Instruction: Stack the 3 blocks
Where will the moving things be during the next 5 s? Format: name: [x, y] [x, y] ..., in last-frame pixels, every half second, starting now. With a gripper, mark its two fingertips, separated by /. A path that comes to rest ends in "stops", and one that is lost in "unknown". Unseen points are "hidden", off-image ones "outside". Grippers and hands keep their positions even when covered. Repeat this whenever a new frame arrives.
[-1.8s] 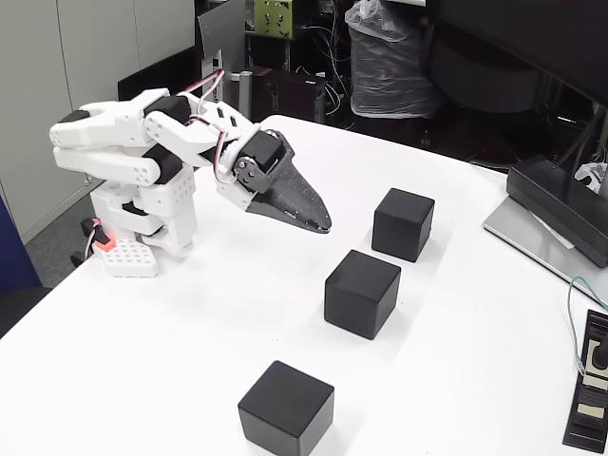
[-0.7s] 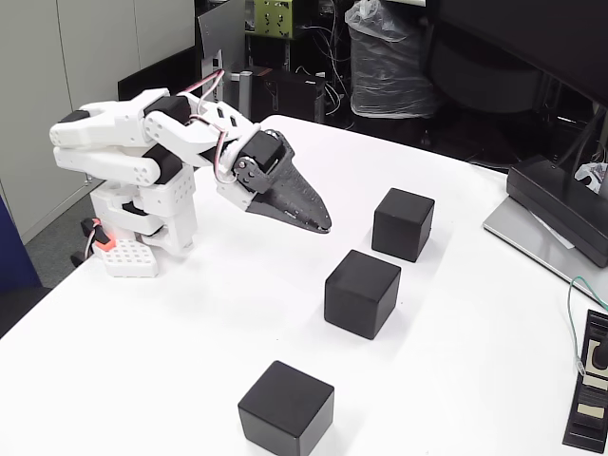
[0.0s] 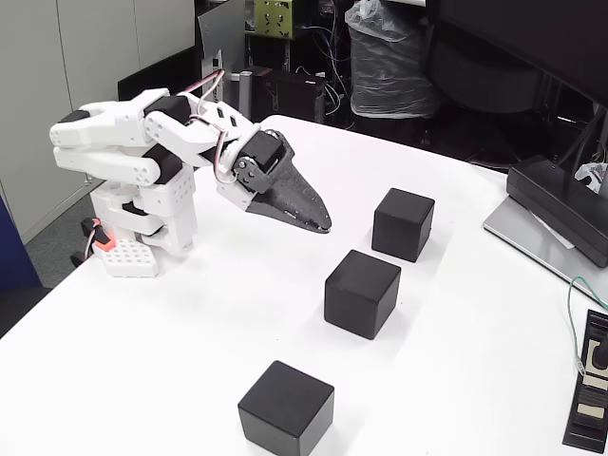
gripper: [331, 229]/[331, 228] [331, 229]/[331, 228] [331, 229]/[332, 228] [316, 200]/[316, 199] [304, 160]/[326, 127] [313, 201]/[358, 184] [316, 255]/[375, 255] [331, 286]/[389, 289] [328, 316]/[385, 325] [333, 316]/[384, 322] [339, 316]/[380, 321]

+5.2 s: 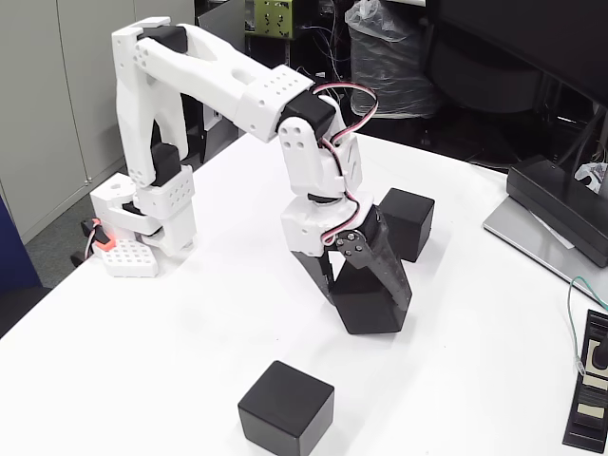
black cube: [371, 294] [390, 210] [397, 188] [402, 182] [408, 177] [400, 180] stops
gripper: [344, 309]/[386, 312] [362, 230]/[405, 223] [375, 154]/[412, 139] [388, 176]/[426, 168] [385, 189]/[423, 183] [377, 192]/[415, 188] [377, 192]/[415, 188] [377, 192]/[428, 186] [373, 189]/[427, 184] [359, 174]/[418, 162] [268, 270]/[342, 271]

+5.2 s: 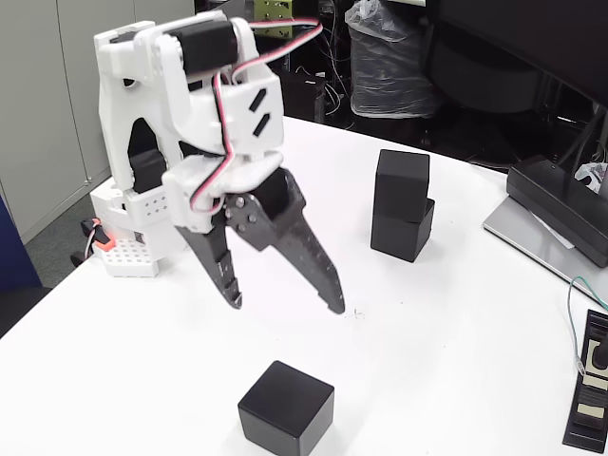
black cube: [286, 409] [282, 410] [277, 411] [273, 411] [276, 414] [295, 381] [329, 250] [366, 96] [385, 89] [393, 122] [396, 135]
gripper: [245, 309]/[317, 317] [250, 380]/[317, 394] [244, 415]/[306, 434] [244, 421]/[297, 438] [245, 424]/[290, 438] [266, 402]/[311, 415] [330, 262]/[380, 256] [346, 119]/[390, 93] [369, 108]/[410, 86] [374, 142]/[415, 130] [377, 154]/[418, 144]

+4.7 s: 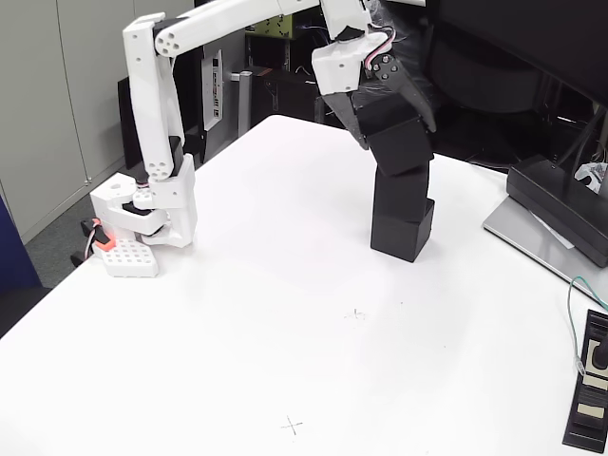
black cube: [394, 134] [397, 136] [401, 138] [405, 140] stops
gripper: [374, 151]/[415, 140] [377, 154]/[418, 144] [377, 154]/[418, 144] [377, 153]/[433, 139] [377, 148]/[433, 132] [346, 89]/[390, 60] [276, 54]/[276, 54] [261, 74]/[261, 74] [301, 192]/[301, 192] [297, 234]/[297, 234] [315, 236]/[315, 236]

